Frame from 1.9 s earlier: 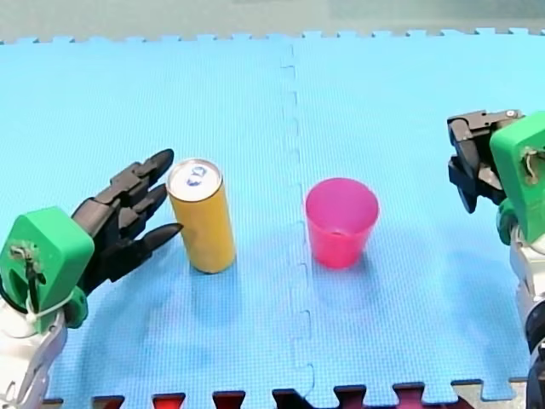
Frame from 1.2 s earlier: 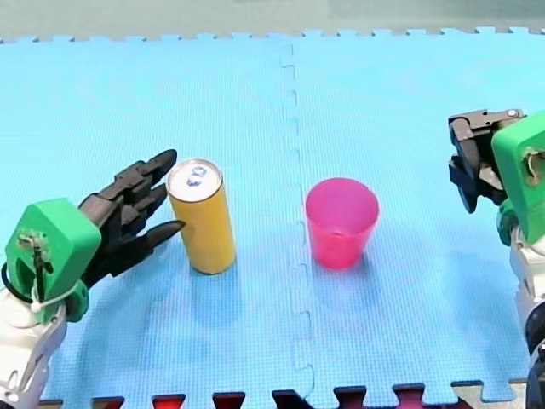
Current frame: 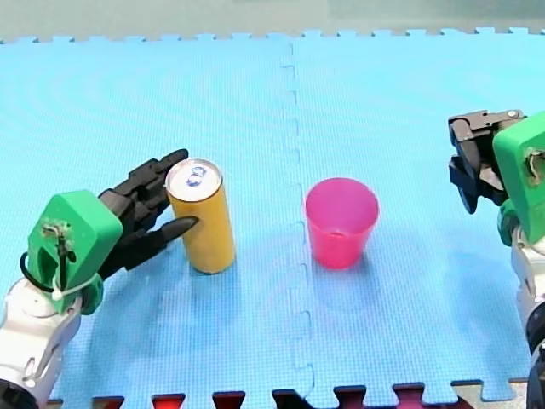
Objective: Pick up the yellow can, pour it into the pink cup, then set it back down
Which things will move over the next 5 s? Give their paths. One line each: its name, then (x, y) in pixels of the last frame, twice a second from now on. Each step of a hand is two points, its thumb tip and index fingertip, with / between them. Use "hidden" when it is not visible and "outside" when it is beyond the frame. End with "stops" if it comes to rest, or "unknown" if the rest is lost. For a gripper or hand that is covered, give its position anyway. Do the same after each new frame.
left hand: (197, 220)/(186, 152) (203, 244)/(186, 166) (205, 244)/(196, 160) (200, 236)/(194, 155) (175, 238)/(168, 161) (173, 245)/(165, 169) (180, 248)/(173, 172) (180, 244)/(174, 168) (178, 242)/(171, 166) (181, 243)/(174, 166) (183, 246)/(177, 168)
right hand: (472, 212)/(475, 177) (472, 212)/(475, 178) (470, 212)/(473, 177) (471, 211)/(474, 177) (474, 209)/(477, 175) (476, 208)/(479, 174) (477, 209)/(481, 175) (479, 209)/(482, 174) stops

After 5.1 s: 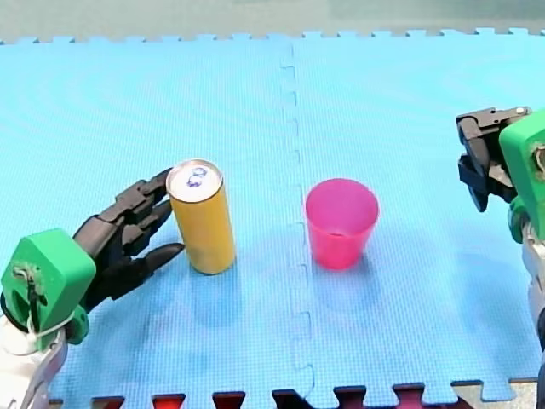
yellow can: (202, 216) (202, 216) (202, 216) (202, 216) (202, 216) (205, 216) (215, 218) (206, 213) (197, 203) (195, 206) (199, 139)
left hand: (183, 246)/(177, 169) (185, 248)/(179, 171) (192, 243)/(184, 168) (200, 238)/(183, 162) (209, 232)/(190, 154) (227, 233)/(208, 153) (235, 237)/(225, 157) (226, 207)/(211, 147) (220, 198)/(198, 139) (216, 199)/(198, 140) (225, 129)/(202, 67)
right hand: (482, 210)/(485, 175) (483, 211)/(485, 176) (483, 212)/(486, 176) (482, 214)/(485, 178) (482, 214)/(485, 179) (478, 216)/(480, 181) (475, 216)/(479, 181) (474, 216)/(477, 181) (477, 218)/(480, 183) (477, 218)/(479, 183) (468, 220)/(470, 185)

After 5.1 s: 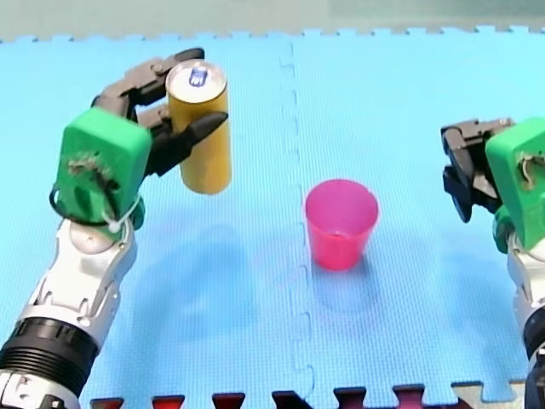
yellow can: (200, 126) (204, 124) (218, 136) (246, 149) (254, 152) (256, 156) (264, 159) (264, 148) (260, 145) (257, 143) (255, 139)
left hand: (227, 115)/(203, 52) (237, 111)/(210, 51) (253, 124)/(229, 66) (280, 138)/(263, 80) (289, 143)/(275, 82) (291, 150)/(279, 86) (301, 161)/(293, 91) (304, 163)/(302, 86) (301, 169)/(305, 90) (298, 174)/(307, 95) (295, 176)/(309, 96)
right hand: (466, 221)/(468, 186) (465, 221)/(468, 186) (462, 221)/(465, 186) (460, 223)/(464, 188) (457, 224)/(462, 189) (454, 225)/(460, 190) (452, 226)/(458, 191) (449, 225)/(457, 189) (446, 226)/(453, 190) stops

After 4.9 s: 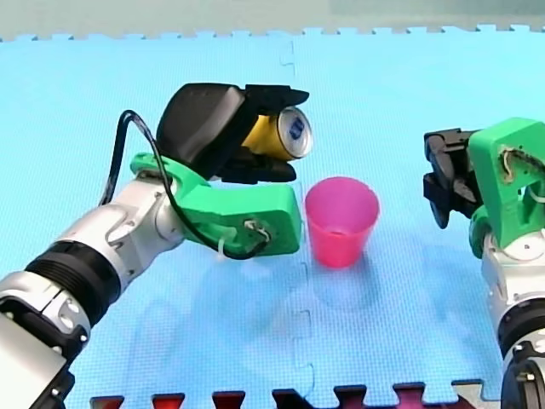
yellow can: (255, 140) (260, 136) (274, 140) (284, 133) (284, 129) (257, 128) (215, 118) (179, 125) (143, 149) (134, 161) (152, 166)
left hand: (295, 176)/(307, 95) (296, 176)/(318, 97) (310, 182)/(336, 104) (320, 177)/(352, 98) (321, 173)/(352, 92) (299, 167)/(313, 81) (258, 150)/(249, 59) (226, 145)/(197, 58) (185, 154)/(137, 77) (171, 160)/(116, 88) (181, 162)/(129, 95)
right hand: (443, 227)/(450, 191) (437, 228)/(447, 192) (422, 230)/(427, 194) (392, 208)/(411, 171) (403, 203)/(423, 164) (426, 215)/(432, 175) (450, 227)/(454, 190) (454, 227)/(458, 189) (459, 225)/(461, 188) (461, 226)/(464, 189) (463, 227)/(466, 190)

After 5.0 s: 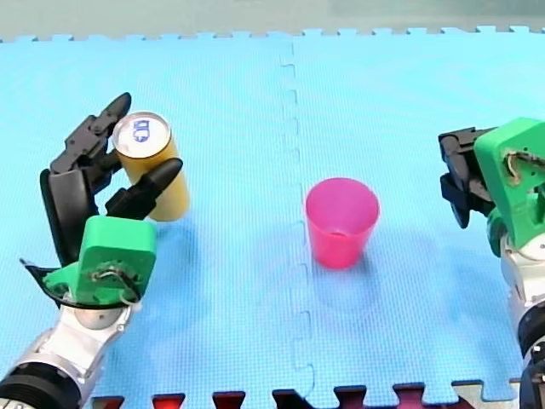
yellow can: (152, 166) (166, 178) (175, 183) (183, 190) (186, 194) (190, 196) stops
left hand: (181, 162)/(129, 95) (190, 167)/(142, 106) (197, 172)/(151, 111) (208, 178)/(163, 118) (211, 184)/(167, 122) (216, 189)/(168, 123) (221, 201)/(157, 122) (222, 204)/(158, 124) (215, 229)/(163, 131) (204, 259)/(161, 145) (191, 252)/(139, 142)

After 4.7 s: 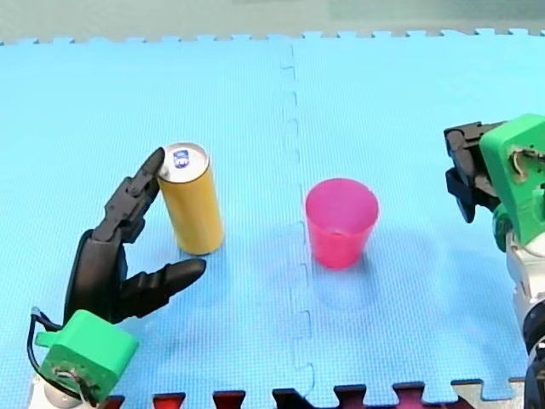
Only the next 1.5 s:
left hand: (204, 264)/(162, 149) (184, 246)/(127, 138) (163, 227)/(93, 127) (158, 228)/(84, 125)
right hand: (469, 222)/(472, 186) (473, 219)/(475, 183) (477, 217)/(479, 180) (478, 216)/(480, 179)

